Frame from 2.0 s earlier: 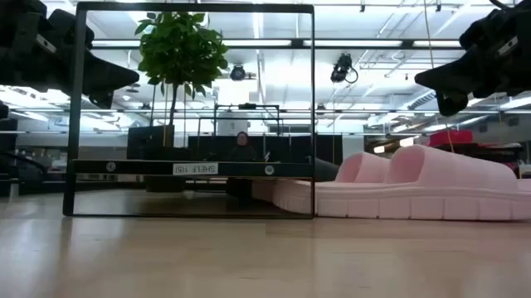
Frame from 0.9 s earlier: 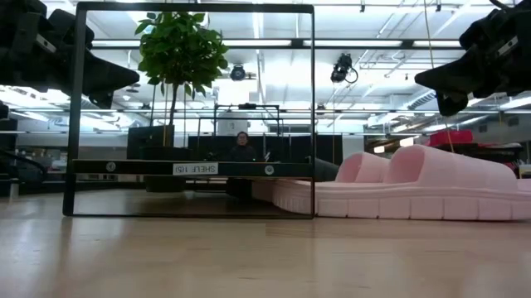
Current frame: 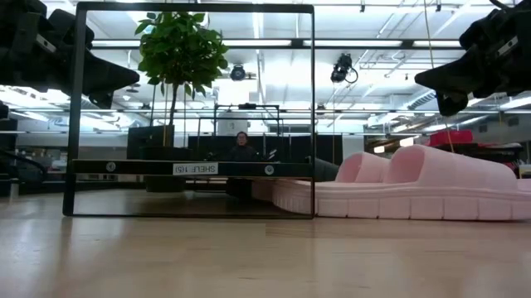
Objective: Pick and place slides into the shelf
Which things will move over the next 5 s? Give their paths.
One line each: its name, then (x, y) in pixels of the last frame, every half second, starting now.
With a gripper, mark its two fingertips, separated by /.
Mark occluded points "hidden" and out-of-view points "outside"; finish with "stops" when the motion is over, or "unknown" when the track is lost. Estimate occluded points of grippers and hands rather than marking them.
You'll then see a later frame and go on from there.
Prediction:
robot's left gripper: (137, 80)/(136, 78) (137, 80)/(136, 79) (137, 80)/(136, 78) (137, 80)/(136, 78) (140, 57)/(139, 56) (140, 34)/(138, 30) (164, 41)/(162, 37) (172, 61)/(170, 58) (172, 64)/(170, 61) stops
robot's right gripper: (416, 80)/(416, 80) (416, 80)/(416, 80) (416, 80)/(416, 80) (416, 80)/(416, 80) (413, 50)/(412, 50) (408, 26)/(406, 30) (409, 78)/(408, 81) (435, 90)/(436, 95) (476, 142)/(483, 151) (473, 135)/(494, 159) (450, 147)/(477, 178)

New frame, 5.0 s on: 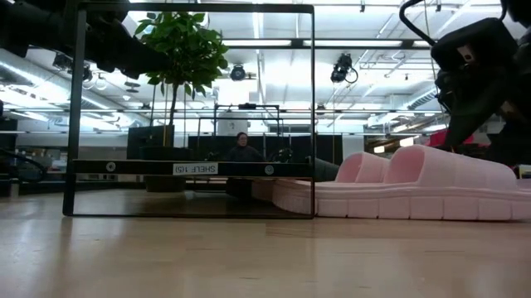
pink slide sandal: (410, 188) (410, 188) (412, 190) (428, 188) (448, 173) (429, 124) (409, 76) (357, 64) (288, 71) (237, 69) (226, 72)
robot's left gripper: (171, 67)/(169, 64) (171, 67)/(169, 65) (170, 70)/(168, 68) (170, 70)/(168, 68) (170, 70)/(168, 68) (170, 71)/(167, 69) (170, 73)/(167, 71) (169, 73)/(167, 71) (164, 80)/(160, 77) (148, 76)/(146, 74) (128, 49)/(127, 48)
robot's right gripper: (450, 147)/(477, 178) (439, 157)/(460, 181) (454, 182)/(455, 183) (482, 177)/(482, 177) (508, 129)/(508, 129) (484, 44)/(484, 45) (442, 24)/(442, 24) (379, 20)/(379, 20) (315, 35)/(315, 35) (283, 37)/(283, 37) (254, 38)/(254, 39)

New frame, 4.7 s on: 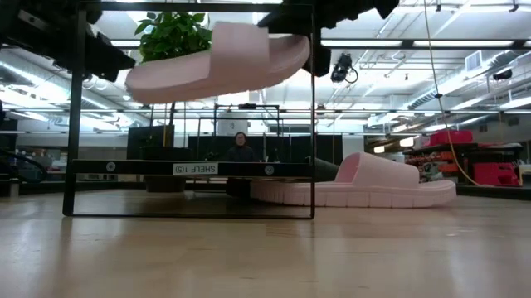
pink slide sandal: (220, 67) (230, 75) (239, 82) (246, 92) (239, 104) (234, 101) (236, 107) (232, 117) (225, 127) (224, 129) (224, 132)
robot's left gripper: (135, 66)/(133, 65) (128, 50)/(127, 50) stops
robot's right gripper: (261, 26)/(261, 26) (271, 56)/(272, 56) (297, 59)/(297, 59) (302, 54)/(302, 55) (295, 64)/(295, 65) (295, 64)/(295, 64) (295, 64)/(295, 64) (295, 76)/(295, 77) (289, 85)/(289, 86) (292, 95)/(292, 97) (292, 99)/(292, 106)

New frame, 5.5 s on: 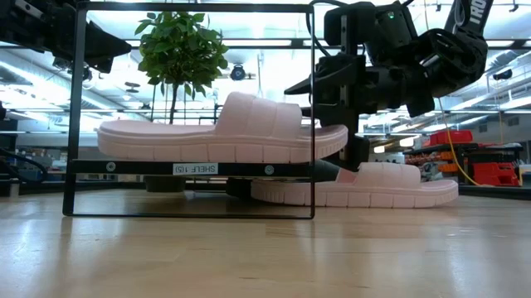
robot's right gripper: (292, 94)/(293, 111) (296, 91)/(296, 118) (297, 88)/(298, 122) (301, 90)/(305, 123) (307, 88)/(310, 121) (325, 62)/(327, 92) (398, 118)/(409, 135) (414, 152)/(431, 174) (402, 148)/(420, 171) (399, 153)/(417, 175) (388, 167)/(406, 188)

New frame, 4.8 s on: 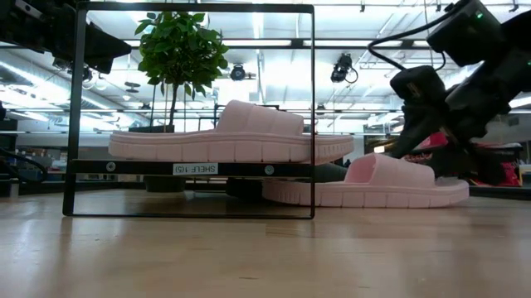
pink slide sandal: (367, 185) (365, 185) (375, 180) (383, 161) (359, 130) (335, 99) (280, 97) (261, 103) (289, 121) (275, 132) (261, 138)
robot's right gripper: (391, 161)/(410, 183) (397, 183)/(399, 185) (399, 161)/(399, 161) (433, 122)/(434, 122) (416, 66)/(416, 67) (370, 54)/(370, 55) (296, 55)/(296, 55) (291, 69)/(291, 70) (317, 93)/(317, 94) (302, 104)/(303, 105) (286, 114)/(286, 115)

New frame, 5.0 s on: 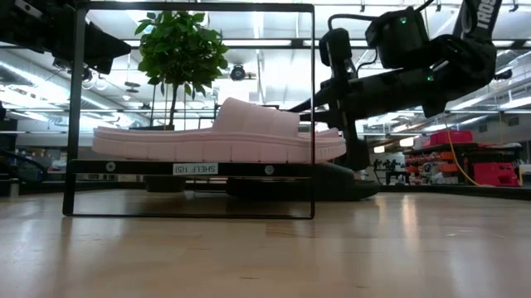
robot's right gripper: (286, 114)/(286, 115) (290, 128)/(290, 130) (290, 130)/(290, 133) (292, 131)/(293, 133) (293, 129)/(294, 131) (282, 112)/(283, 115) (290, 137)/(292, 142) (289, 128)/(293, 143) (290, 127)/(296, 144) (291, 116)/(297, 135) (336, 117)/(345, 133)

